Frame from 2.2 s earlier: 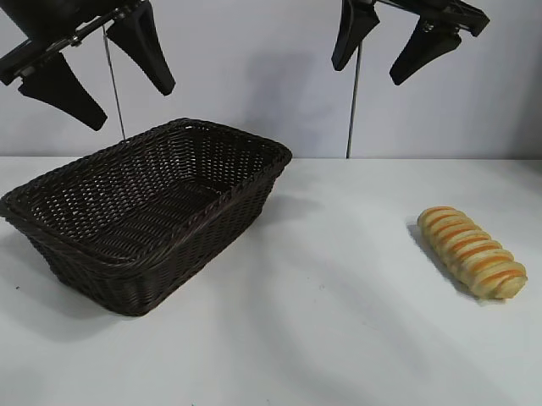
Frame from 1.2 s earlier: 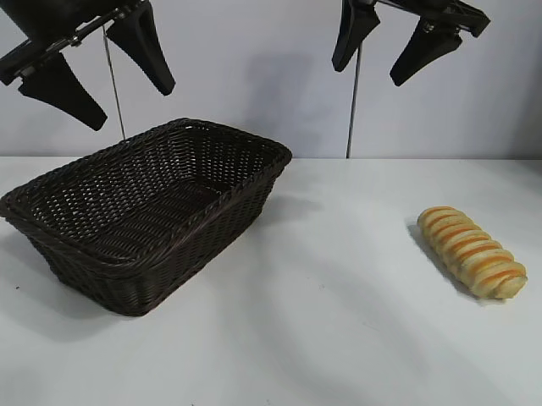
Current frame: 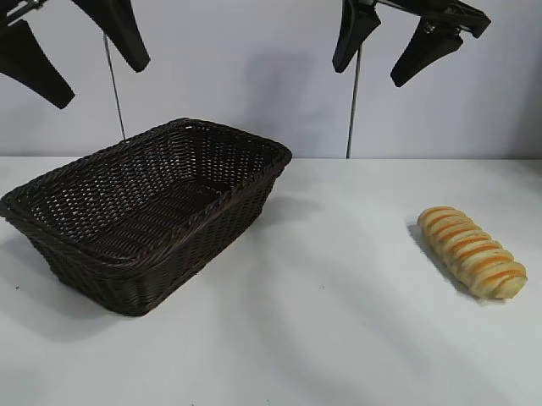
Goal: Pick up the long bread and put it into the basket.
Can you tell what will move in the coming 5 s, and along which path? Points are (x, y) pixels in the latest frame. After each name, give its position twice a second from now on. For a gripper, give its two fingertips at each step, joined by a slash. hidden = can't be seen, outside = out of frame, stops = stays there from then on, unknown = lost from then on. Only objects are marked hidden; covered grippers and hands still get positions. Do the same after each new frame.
dark wicker basket: (146, 215) (146, 215) (146, 215) (146, 215) (146, 215) (146, 215) (146, 215) (148, 214) (161, 210) (174, 206) (186, 202)
left gripper: (66, 104)/(143, 68) (8, 149)/(95, 114) (5, 179)/(84, 140) (2, 209)/(72, 167) (8, 238)/(75, 191) (23, 268)/(94, 213) (40, 286)/(106, 230) (56, 267)/(93, 234) (64, 249)/(76, 234) (64, 235)/(77, 224) (64, 221)/(77, 214)

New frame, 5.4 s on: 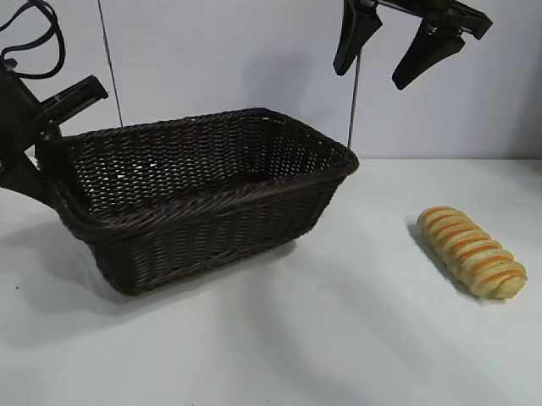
dark wicker basket: (196, 199) (218, 218) (217, 220) (215, 222) (220, 228) (224, 233) stops
left gripper: (64, 210)/(78, 206) (79, 212)/(97, 211) (86, 206)/(104, 205) (93, 200)/(110, 200) (83, 213)/(128, 208) (72, 228)/(146, 216) (76, 214)/(144, 192) (63, 139)/(131, 110) (70, 133)/(141, 100) (90, 134)/(161, 100) (93, 130)/(164, 95)
right gripper: (339, 73)/(398, 87) (340, 76)/(400, 90) (340, 76)/(400, 90) (340, 76)/(400, 90) (340, 76)/(400, 90) (340, 76)/(400, 90) (340, 76)/(400, 90) (340, 76)/(400, 90) (340, 76)/(400, 90) (340, 76)/(400, 90) (354, 79)/(414, 92)

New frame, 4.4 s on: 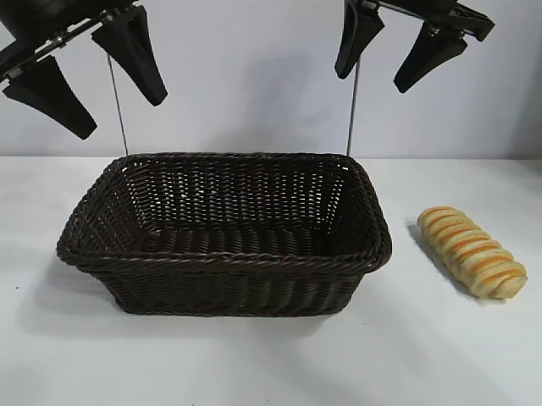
long striped bread: (472, 252) (472, 252) (472, 252) (472, 252) (472, 252) (472, 252) (471, 252) (469, 252) (472, 249) (464, 175) (440, 109)
right gripper: (340, 76)/(400, 90) (343, 77)/(402, 90) (398, 90)/(460, 98) (435, 99)/(501, 104) (457, 170)/(523, 169) (450, 199)/(513, 196) (448, 238)/(506, 231) (442, 252)/(493, 244) (458, 245)/(484, 237) (450, 171)/(475, 166) (425, 105)/(453, 100)

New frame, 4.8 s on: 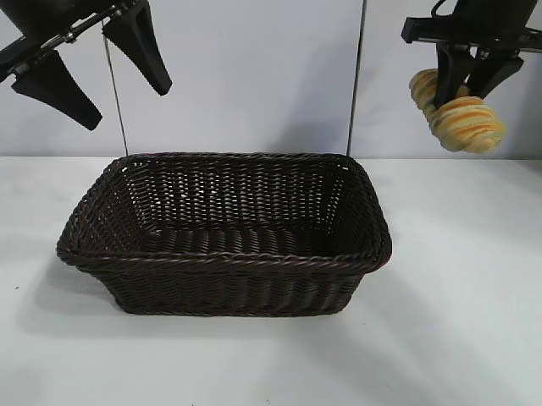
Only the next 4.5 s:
long striped bread: (457, 111) (403, 105) (332, 116) (292, 151) (280, 194) (260, 230) (246, 242) stops
right gripper: (443, 107)/(470, 101) (388, 100)/(415, 97) (317, 112)/(345, 107) (273, 142)/(307, 133) (255, 173)/(299, 162) (247, 183)/(299, 175) (290, 123)/(345, 128) (323, 73)/(380, 86) (323, 65)/(380, 79) (323, 65)/(379, 79)

